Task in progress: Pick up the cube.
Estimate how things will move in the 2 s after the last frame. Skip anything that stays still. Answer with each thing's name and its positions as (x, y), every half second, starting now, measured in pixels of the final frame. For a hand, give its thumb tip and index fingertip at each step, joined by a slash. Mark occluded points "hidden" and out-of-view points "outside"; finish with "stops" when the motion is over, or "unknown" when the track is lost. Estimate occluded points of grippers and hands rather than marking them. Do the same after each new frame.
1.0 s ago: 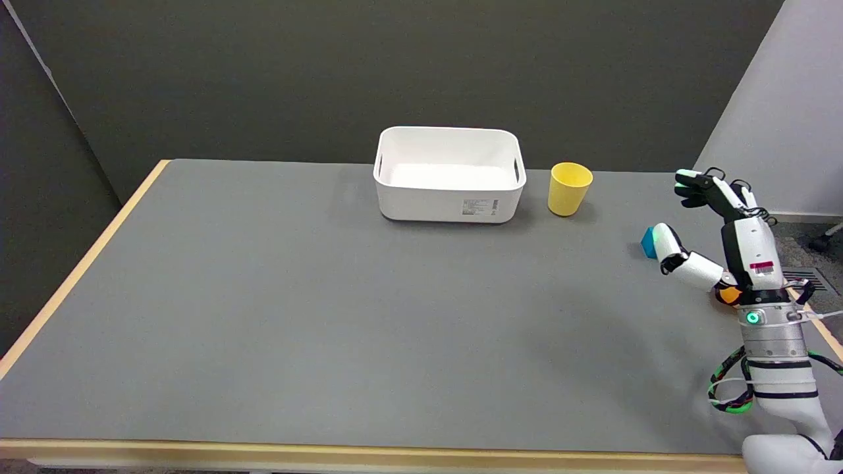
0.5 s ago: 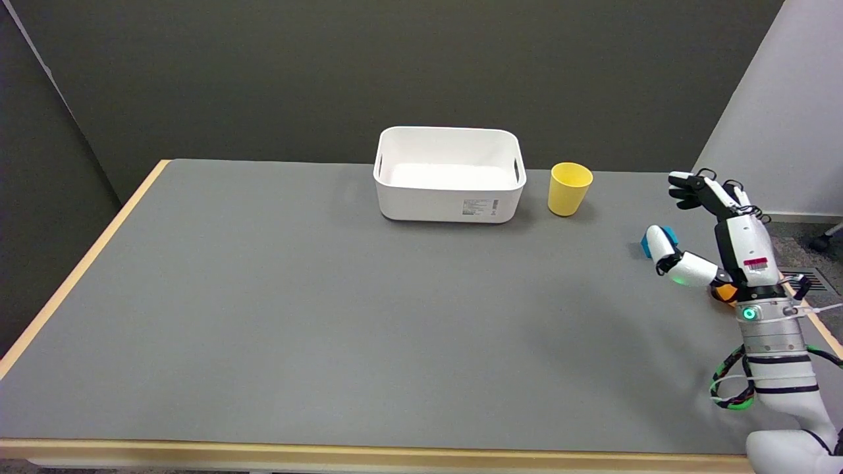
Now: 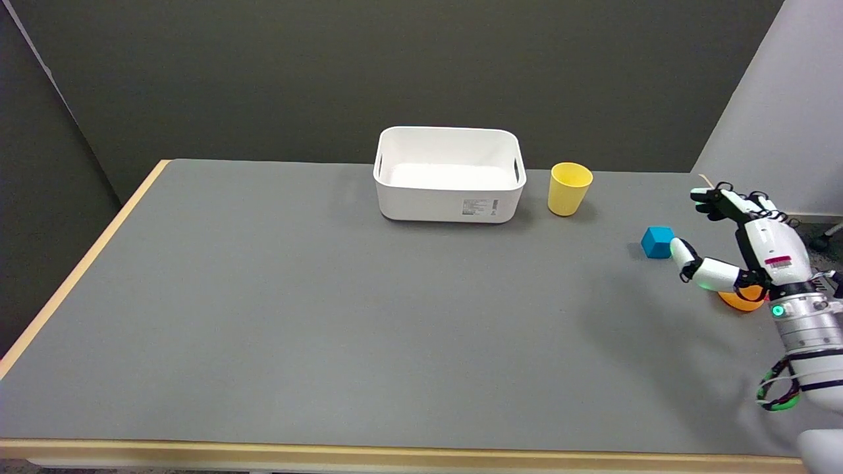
white five-fingered robot hand: (674, 242)/(692, 194) (673, 252)/(686, 201) (666, 259)/(676, 213) (662, 257)/(669, 211) (657, 255)/(661, 209)

